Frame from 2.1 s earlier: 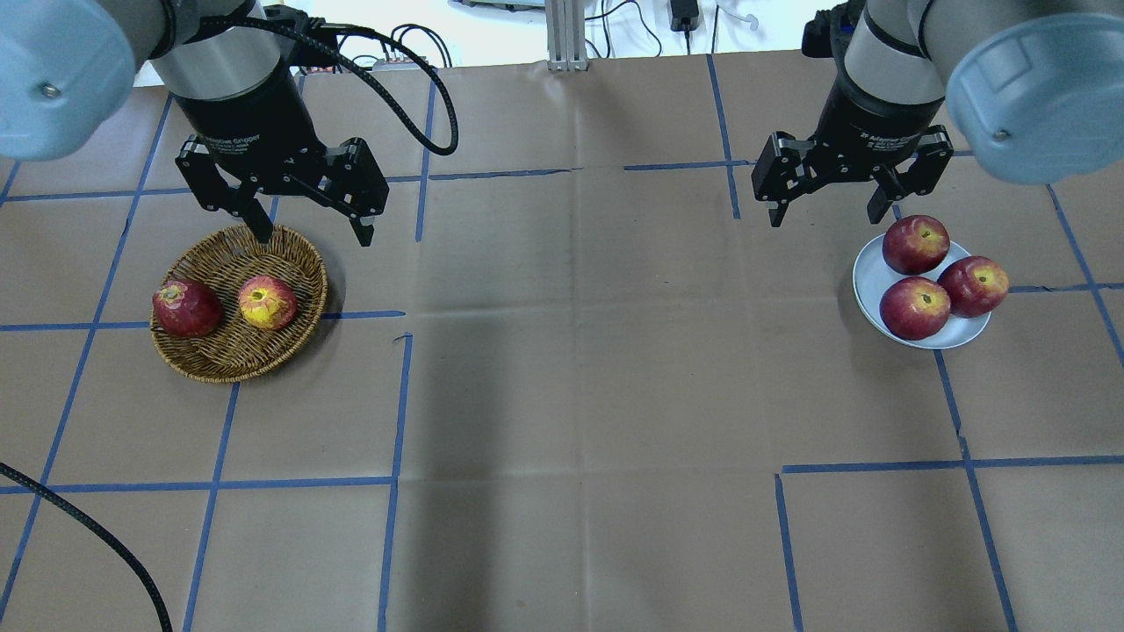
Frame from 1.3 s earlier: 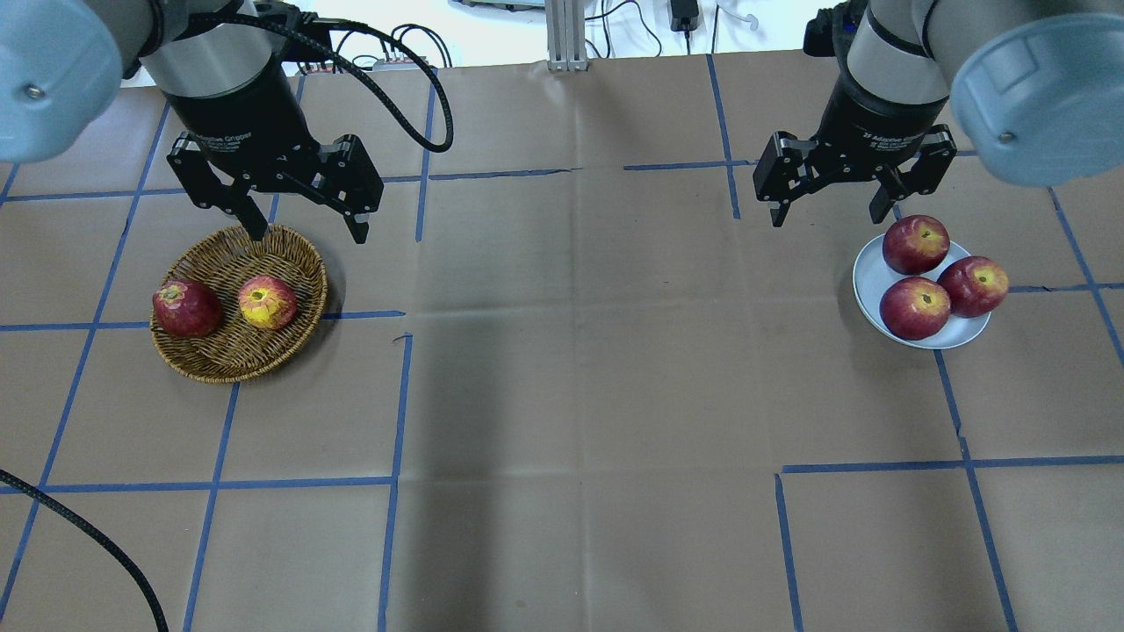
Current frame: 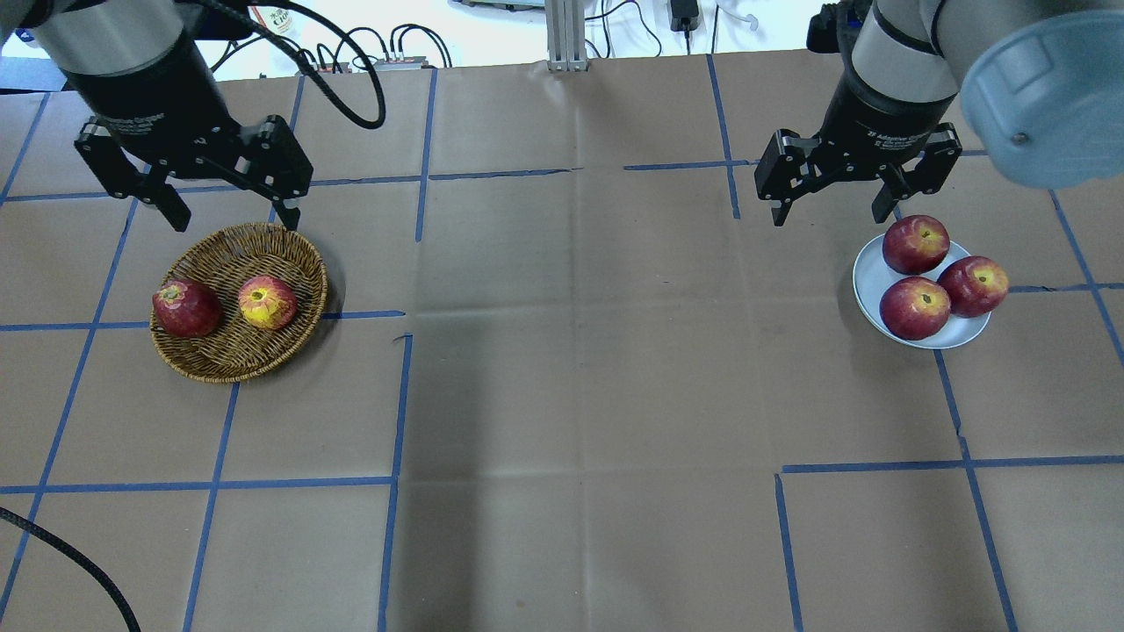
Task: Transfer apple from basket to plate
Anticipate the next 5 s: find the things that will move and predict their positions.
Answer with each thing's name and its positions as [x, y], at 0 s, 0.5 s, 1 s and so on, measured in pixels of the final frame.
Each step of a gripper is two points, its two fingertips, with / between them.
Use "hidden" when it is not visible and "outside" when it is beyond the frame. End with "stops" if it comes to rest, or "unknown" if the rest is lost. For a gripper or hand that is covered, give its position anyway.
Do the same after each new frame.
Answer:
red-yellow apple: [265, 302] [265, 302] [265, 302] [265, 302] [265, 302] [265, 302] [265, 302] [265, 302] [264, 298] [276, 272] [335, 252]
robot's left gripper: [164, 218]/[261, 217] [170, 230]/[253, 234] [197, 233]/[266, 243] [217, 232]/[270, 254] [223, 258]/[272, 280] [236, 284]/[283, 306] [242, 294]/[288, 316] [247, 295]/[292, 315] [249, 296]/[276, 309] [261, 260]/[291, 274] [314, 247]/[347, 260]

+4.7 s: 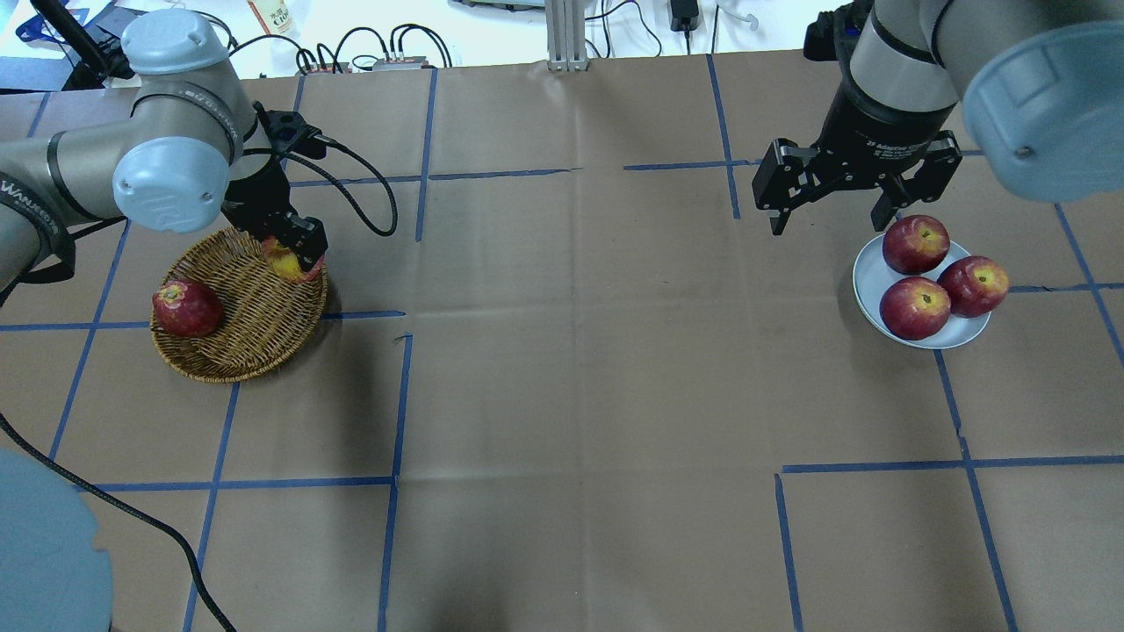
red-yellow apple: [295, 253] [369, 251] [444, 258] [514, 267] [554, 283] [567, 293] [570, 297] stops
robot's left gripper: [278, 252]/[309, 265] [350, 247]/[385, 260] [434, 260]/[471, 269] [504, 268]/[540, 277] [537, 282]/[571, 291] [552, 298]/[585, 308] [552, 304]/[585, 314] [550, 303]/[588, 316] [541, 289]/[599, 308] [542, 283]/[599, 302] [538, 269]/[597, 287]

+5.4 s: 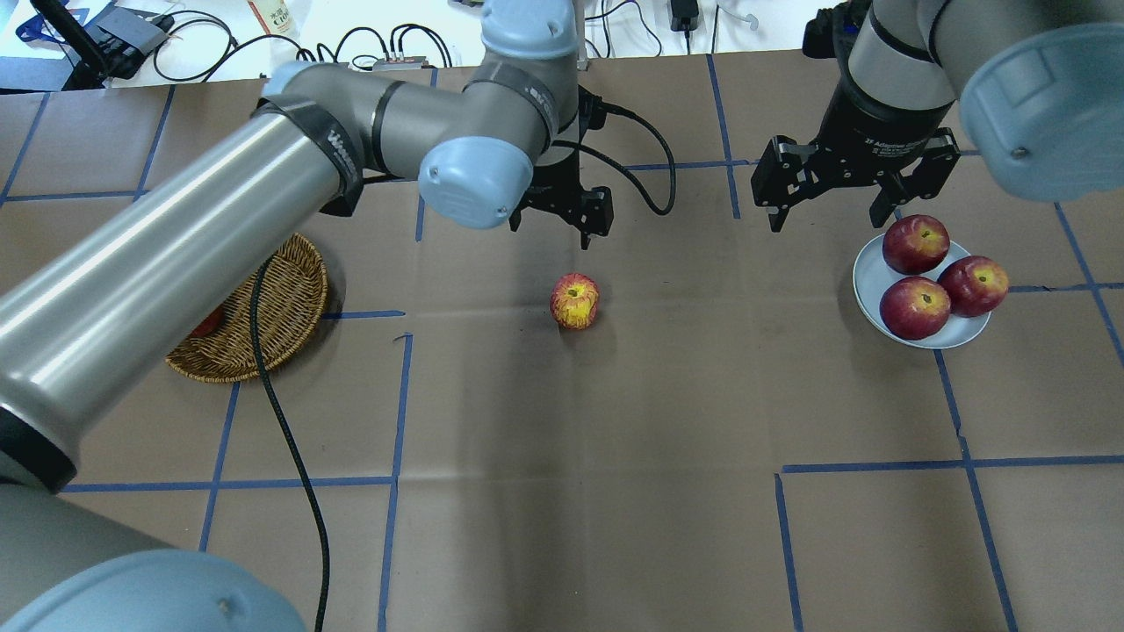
red-yellow apple: [574, 302] [574, 302] [574, 302] [574, 302] [574, 302] [574, 302] [575, 301] [575, 299] [576, 298] [605, 278] [684, 227]
robot's left gripper: [519, 228]/[583, 245] [425, 188]/[500, 199] [331, 178]/[415, 182] [301, 211]/[386, 211] [292, 215]/[378, 215] stops
robot's right gripper: [778, 224]/[870, 222] [778, 223]/[871, 220] [777, 223]/[869, 220] [703, 217]/[791, 216] [567, 227]/[642, 229] [541, 263]/[608, 264] [546, 296]/[608, 297] [548, 307]/[607, 306] [549, 303]/[601, 301] [553, 278]/[589, 277] [596, 224]/[635, 223]

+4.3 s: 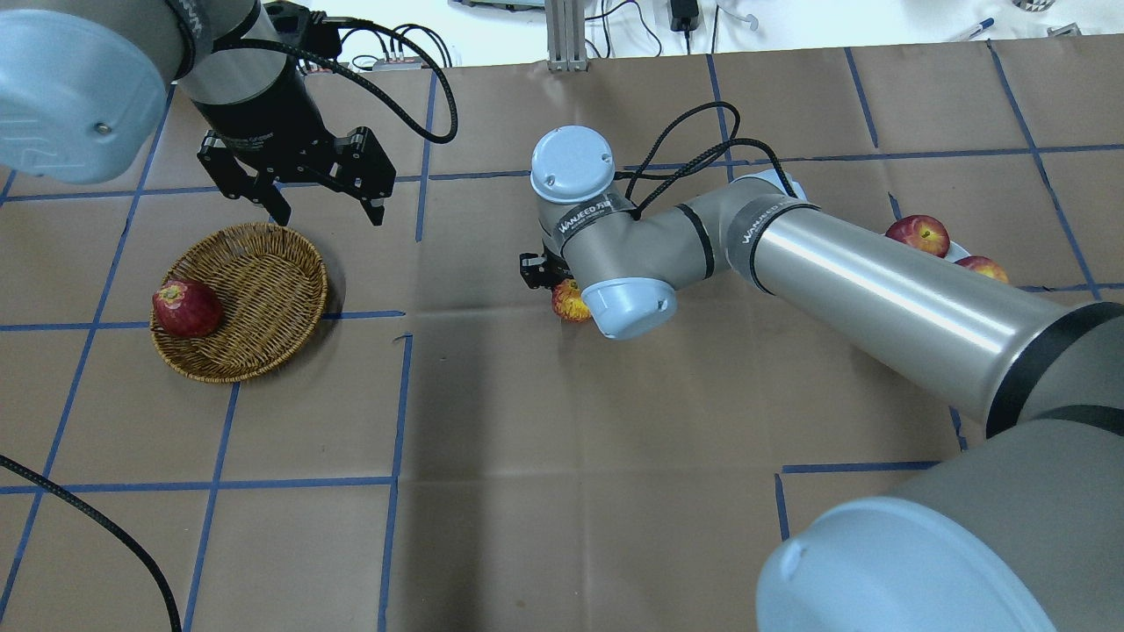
red-yellow apple: [576, 297] [654, 246] [732, 196] [930, 179] [968, 231] [966, 246] [958, 252] stops
robot's right gripper: [555, 295]/[593, 293] [564, 242]/[602, 242] [701, 191]/[743, 189] [899, 182]/[941, 178] [942, 239]/[981, 235] [928, 255]/[966, 252] [926, 257]/[966, 253] [938, 210]/[1009, 201] [913, 169]/[993, 162] [785, 204]/[877, 198] [767, 215]/[860, 206]

